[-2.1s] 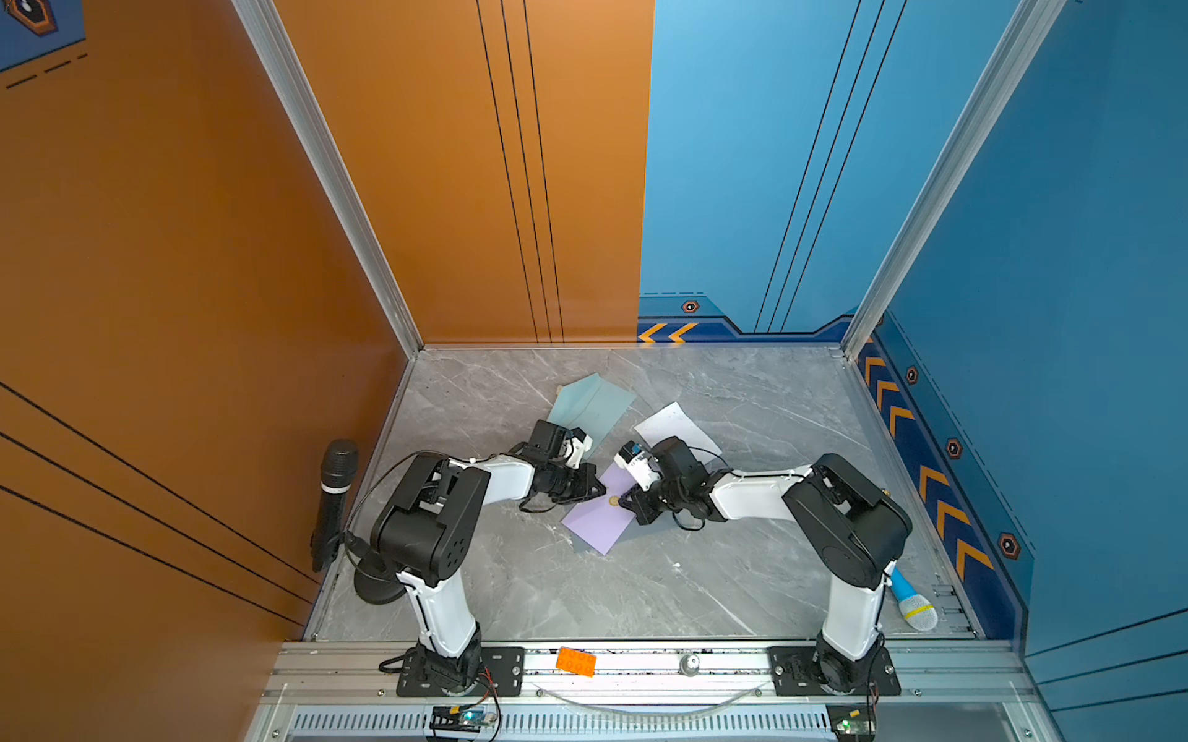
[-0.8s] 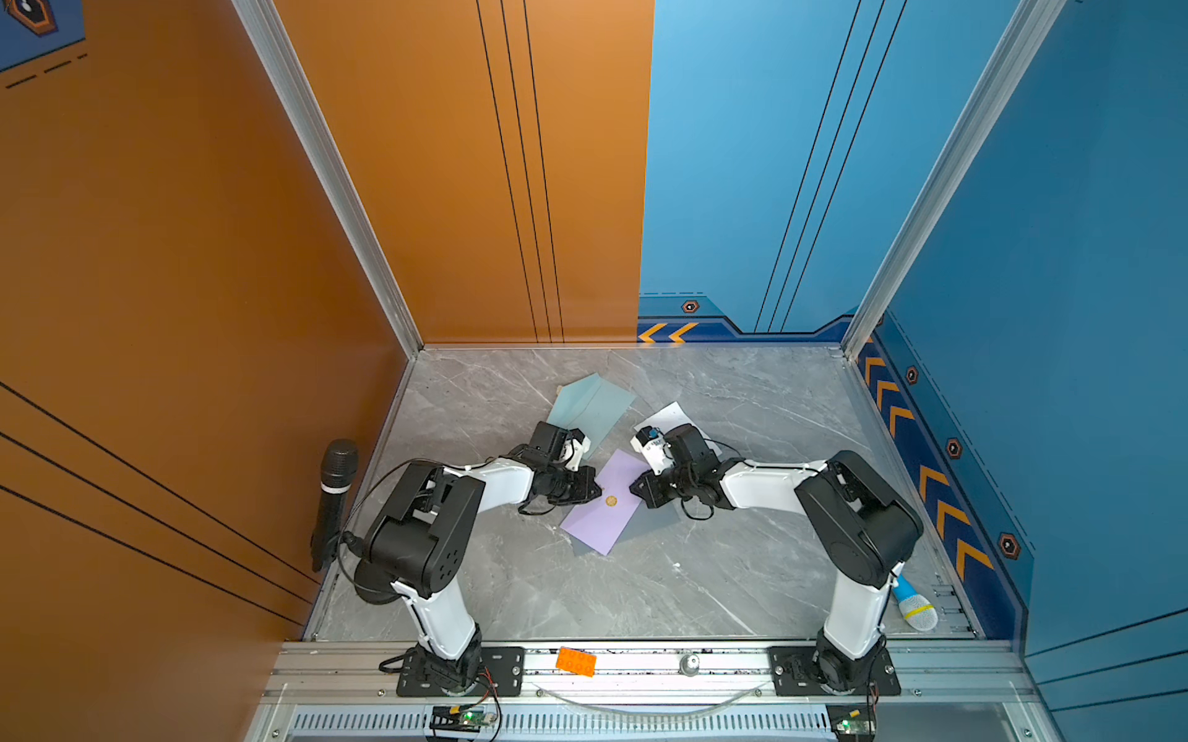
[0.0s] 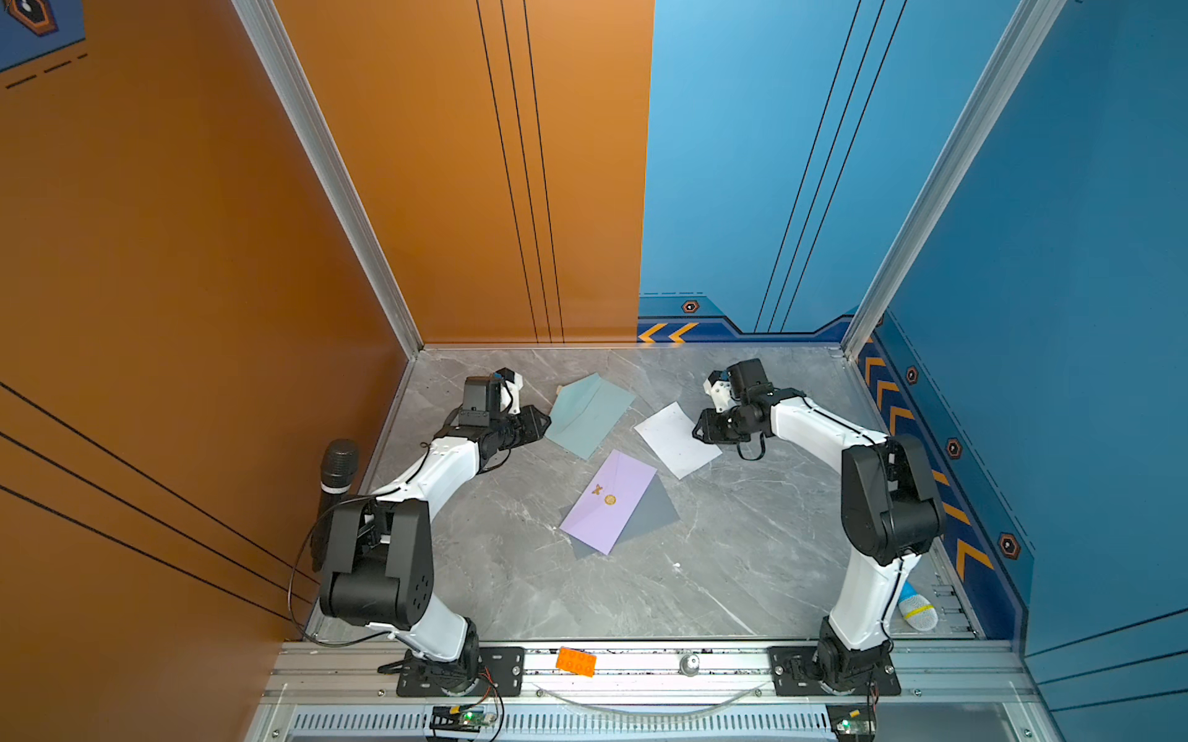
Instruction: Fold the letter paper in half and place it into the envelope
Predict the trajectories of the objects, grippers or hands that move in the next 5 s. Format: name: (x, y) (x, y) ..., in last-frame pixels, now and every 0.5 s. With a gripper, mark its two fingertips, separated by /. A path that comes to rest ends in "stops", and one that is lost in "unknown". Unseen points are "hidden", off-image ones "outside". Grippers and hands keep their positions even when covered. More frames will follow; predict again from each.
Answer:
white letter paper: (678, 440) (678, 440) (678, 440) (680, 443) (683, 446) (702, 466) stops
robot's left gripper: (543, 424)/(551, 421) (542, 419)/(549, 416) (575, 423)/(583, 421) (614, 421)/(622, 419) (628, 427)/(636, 426) (648, 441)/(656, 440) (659, 446)/(668, 446) (663, 450)/(671, 450) (669, 453)/(678, 453) (682, 466)/(690, 465) (684, 468)/(692, 467)
robot's right gripper: (694, 433)/(706, 434) (693, 441)/(706, 442) (688, 446)/(701, 446) (688, 455)/(700, 456) (690, 463)/(702, 464) (712, 486)/(724, 488) (724, 481)/(737, 484) (713, 485)/(726, 488) stops

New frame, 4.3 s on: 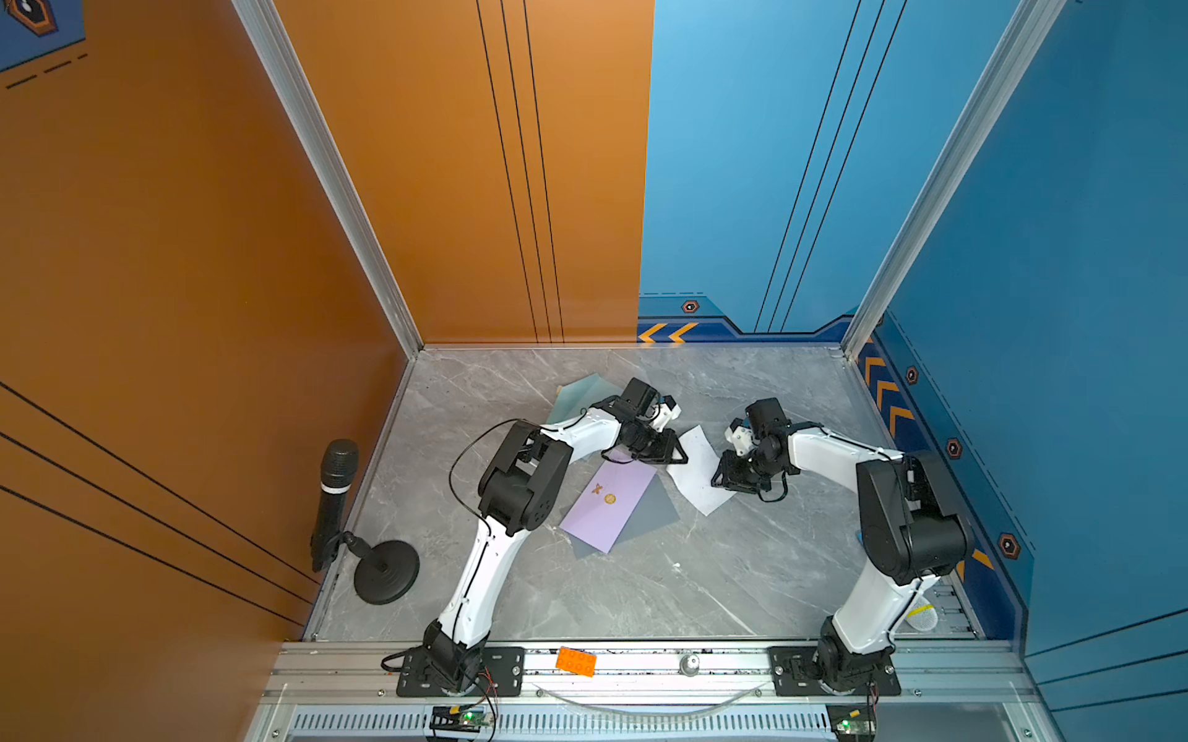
robot's right gripper: (713, 484)/(725, 487) (712, 484)/(725, 487) (710, 482)/(722, 485) (710, 481)/(722, 485) (710, 481)/(723, 485) (710, 481)/(723, 485) (710, 480)/(722, 485) (719, 473)/(730, 479) (741, 465)/(752, 472) (743, 478)/(754, 485) (745, 483)/(756, 491)

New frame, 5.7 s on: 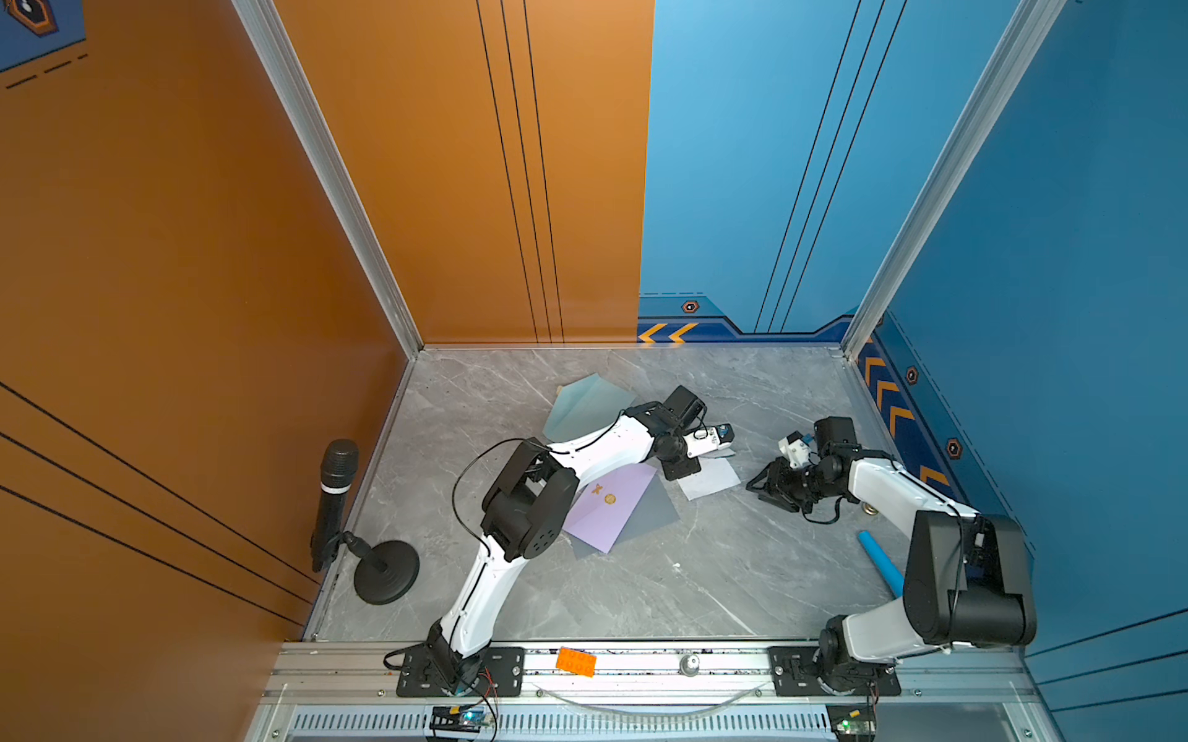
white letter paper: (705, 475) (707, 478) (712, 483) (717, 488) (722, 494) (728, 496) stops
robot's left gripper: (691, 462)/(691, 463) (694, 474)/(694, 474) (693, 489)/(693, 489) (696, 493)/(696, 493) (702, 494)/(702, 494) (711, 494)/(711, 495) stops
robot's right gripper: (748, 487)/(759, 496) (750, 489)/(761, 497) (754, 487)/(764, 496) (759, 470)/(769, 479) (753, 451)/(763, 460) (718, 464)/(718, 465) (701, 468)/(701, 468) (706, 469)/(706, 469) (714, 472)/(714, 472) (724, 480)/(724, 480) (743, 491)/(744, 491)

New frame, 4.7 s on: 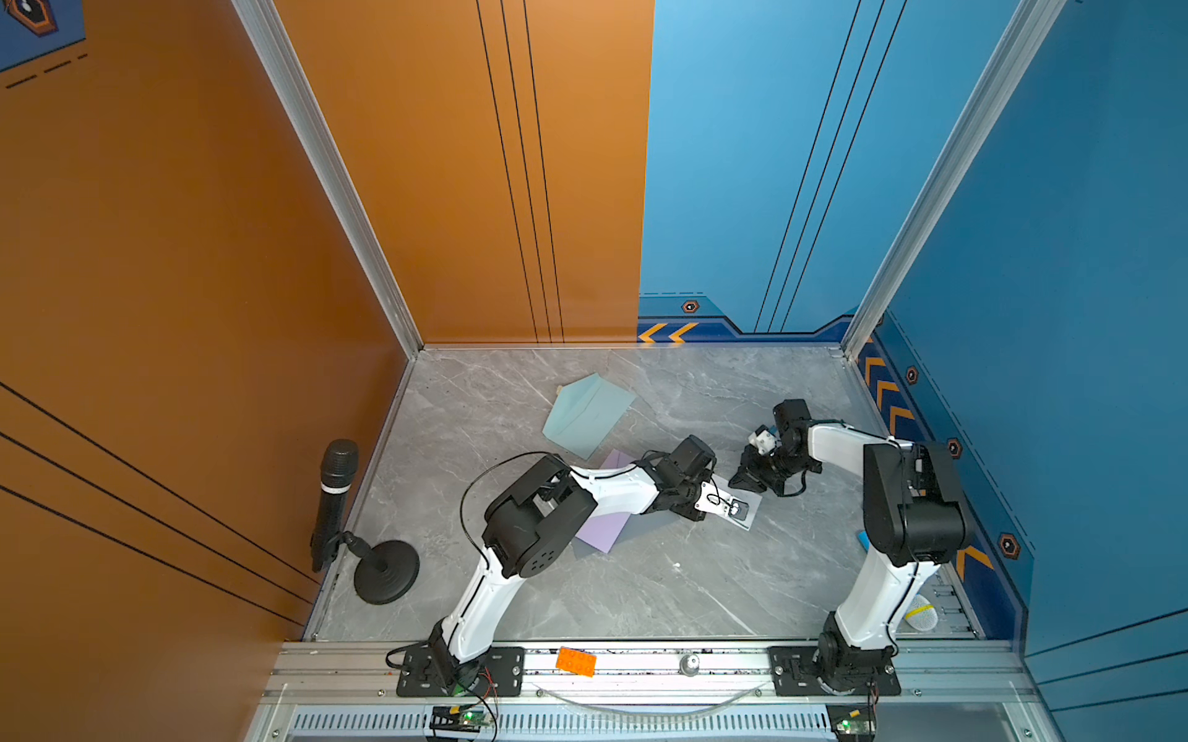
white letter paper: (731, 503) (731, 501) (731, 495) (730, 490) (729, 488) (728, 487) (724, 483) (710, 470) stops
robot's left gripper: (713, 495)/(713, 495) (713, 493)/(713, 493) (711, 491)/(711, 491) (709, 488)/(709, 488) (711, 487)/(711, 487) (711, 486)/(711, 489) (703, 494)/(703, 501) (686, 426)/(691, 436) (691, 442)/(697, 454) (694, 450)/(699, 462) (702, 443)/(707, 455)
robot's right gripper: (731, 485)/(732, 485) (754, 494)/(754, 494) (767, 504)/(768, 505) (757, 494)/(765, 504) (746, 491)/(754, 502) (744, 491)/(748, 496) (743, 489)/(743, 489) (728, 468)/(729, 468) stops

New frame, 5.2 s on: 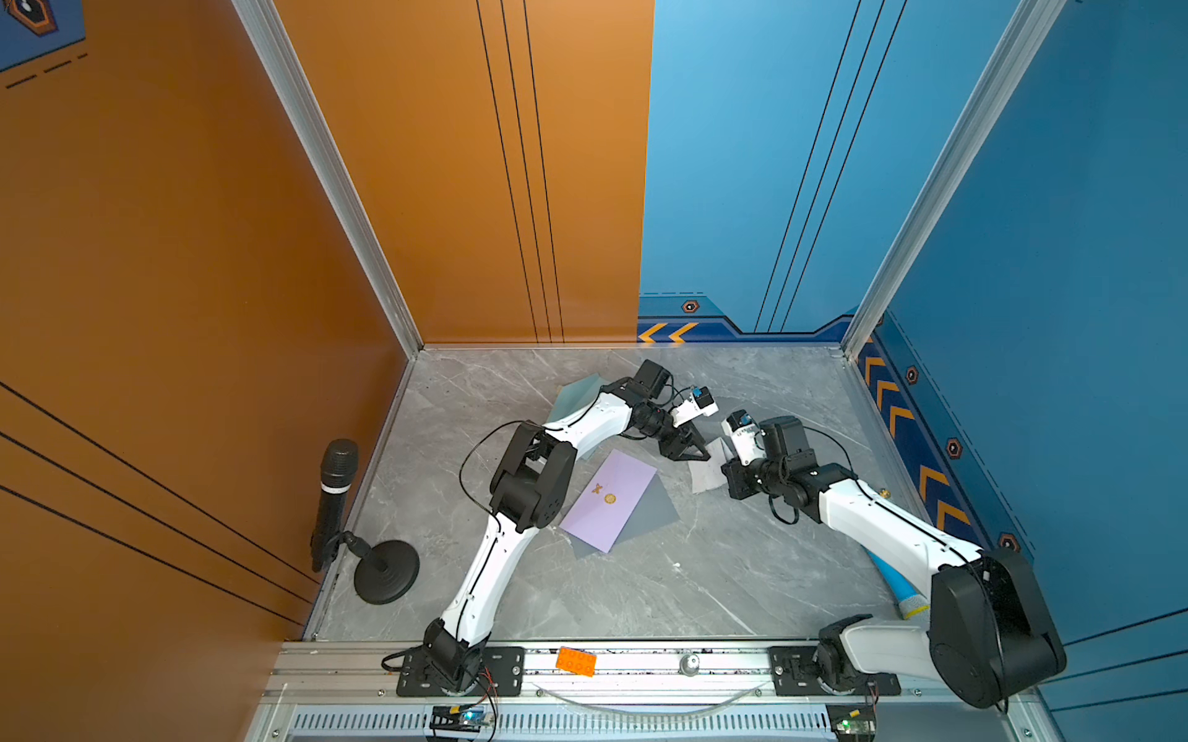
white letter paper: (713, 464) (713, 466) (714, 464) (710, 464) (706, 456) (698, 438) (685, 460) (691, 480) stops
robot's left gripper: (703, 444)/(708, 457) (703, 446)/(706, 460) (702, 450)/(704, 463) (704, 459)/(704, 463) (700, 459)/(700, 459) (696, 405)/(696, 407) (687, 386)/(687, 388) (658, 405)/(666, 411) (661, 446)/(670, 452) (658, 455)/(669, 460) (661, 467)/(673, 473)
robot's right gripper: (723, 469)/(723, 469) (724, 472)/(724, 471) (722, 470)/(722, 470) (722, 470)/(722, 469) (727, 460)/(742, 454) (754, 409)/(770, 411) (712, 422)/(727, 415) (693, 466)/(722, 465) (706, 496)/(737, 496) stops

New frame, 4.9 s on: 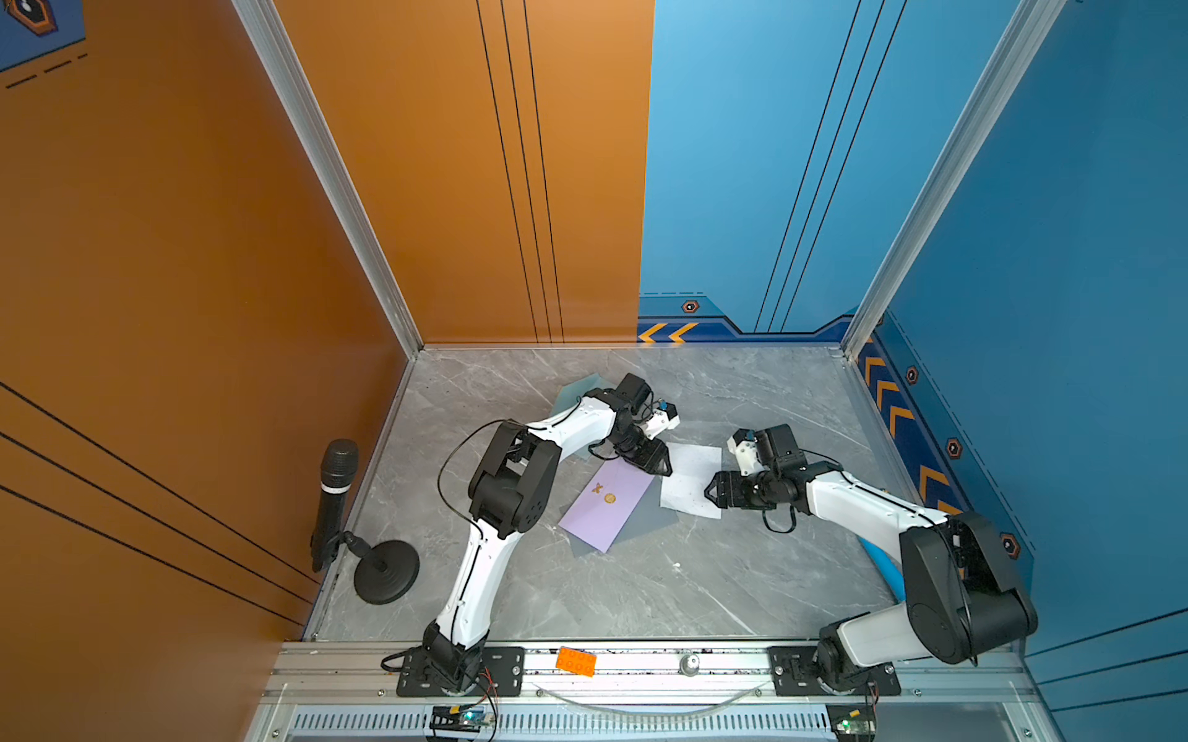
robot's left gripper: (658, 468)/(670, 474) (662, 470)/(675, 476) (662, 470)/(675, 476) (665, 473)/(678, 479) (665, 474)/(679, 480) (666, 478)/(678, 484) (668, 479)/(680, 483) (668, 472)/(681, 476) (661, 455)/(675, 458) (667, 448)/(682, 450) (680, 456)/(694, 459)

